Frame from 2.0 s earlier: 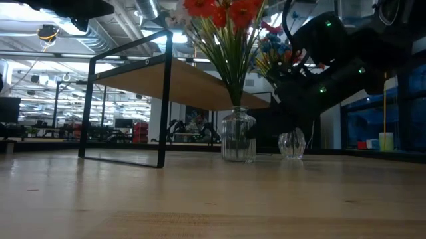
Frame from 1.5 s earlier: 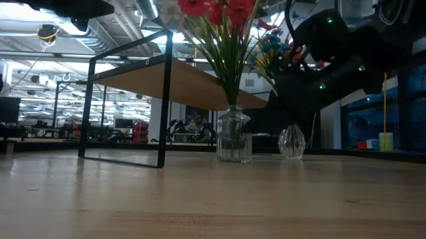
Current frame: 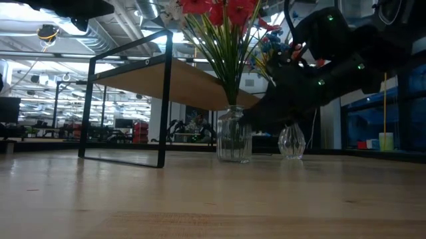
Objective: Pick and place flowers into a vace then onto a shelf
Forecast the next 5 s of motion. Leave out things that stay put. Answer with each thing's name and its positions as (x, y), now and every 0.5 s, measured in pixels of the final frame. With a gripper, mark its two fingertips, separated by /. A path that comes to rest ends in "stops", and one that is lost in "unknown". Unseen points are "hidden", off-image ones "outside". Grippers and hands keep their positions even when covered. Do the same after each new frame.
ribbed glass bottle vase with red flowers: (234, 135) (229, 135) (226, 135) (228, 135) (234, 134) (239, 124) (244, 88) (245, 51) (235, 25) (225, 21) (211, 31)
robot's left gripper: (114, 12)/(114, 12) (113, 14)/(113, 14) (109, 16)/(109, 15) (109, 19)/(109, 19) (109, 19)/(109, 19) (112, 22)/(111, 21) (107, 35)/(107, 35) (108, 44)/(108, 44) (109, 51)/(109, 51) (111, 49)/(111, 49) (110, 47)/(110, 47)
robot's right gripper: (239, 125)/(244, 129) (230, 134)/(235, 136) (213, 135)/(222, 134) (214, 134)/(221, 134) (216, 136)/(222, 135) (227, 125)/(232, 126) (233, 95)/(237, 100) (236, 38)/(237, 52) (224, 14)/(226, 30) (214, 14)/(218, 28) (203, 24)/(209, 37)

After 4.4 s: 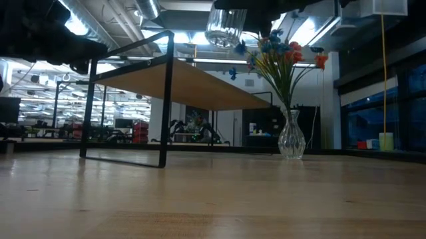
ribbed glass bottle vase with red flowers: (227, 19) (216, 28) (193, 41) (181, 48) (173, 53) (173, 55) stops
robot's left gripper: (109, 53)/(109, 53) (110, 47)/(110, 47) (110, 47)/(110, 47) (110, 47)/(110, 47) (114, 45)/(114, 45) stops
robot's right gripper: (217, 11)/(220, 26) (206, 20)/(211, 34) (184, 36)/(191, 46) (166, 46)/(175, 55) (163, 51)/(172, 60) (160, 57)/(170, 65) (160, 58)/(171, 68) (163, 59)/(173, 69) (177, 53)/(185, 62) (191, 52)/(197, 61) (213, 35)/(218, 42)

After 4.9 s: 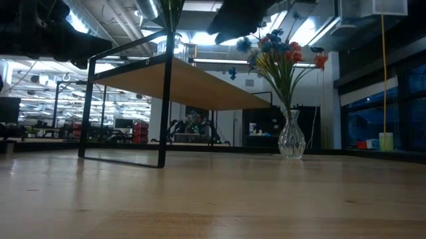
curvy glass vase with blue and orange flowers: (292, 134) (292, 134) (292, 134) (292, 134) (292, 134) (292, 134) (292, 134) (292, 134) (292, 134) (294, 128) (298, 121)
robot's right gripper: (208, 40)/(214, 47) (245, 30)/(249, 43) (295, 63)/(295, 72) (308, 84)/(315, 88) (301, 104)/(311, 102) (293, 113)/(303, 112) (289, 113)/(299, 114) (281, 121)/(292, 121) (277, 120)/(286, 120) (279, 120)/(283, 120) (282, 110)/(285, 111)

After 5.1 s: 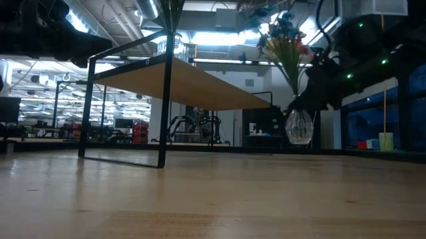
curvy glass vase with blue and orange flowers: (299, 119) (296, 93) (280, 59) (249, 59) (232, 70) (229, 77) stops
robot's right gripper: (284, 105)/(287, 107) (284, 81)/(287, 83) (272, 46)/(274, 49) (244, 45)/(245, 48) (224, 55)/(226, 57) (220, 62)/(222, 64) (221, 64)/(223, 66) (221, 64)/(223, 67) (221, 65)/(224, 68) (222, 66)/(224, 69) (226, 66)/(230, 69)

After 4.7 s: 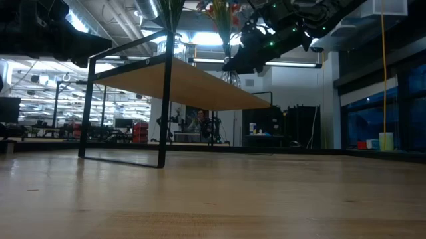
robot's left gripper: (114, 46)/(113, 46) (114, 46)/(113, 46) (114, 46)/(113, 46) (114, 46)/(113, 46) (114, 46)/(113, 46) (113, 49)/(113, 49) (113, 51)/(113, 51) (113, 55)/(113, 55) stops
robot's right gripper: (222, 67)/(226, 70) (227, 63)/(232, 67) (246, 46)/(249, 52) (280, 39)/(280, 40) (307, 41)/(307, 41) (333, 45)/(333, 45) (333, 52)/(333, 52) (333, 57)/(332, 57) (333, 57)/(332, 57) (341, 53)/(339, 53) (357, 45)/(355, 45)

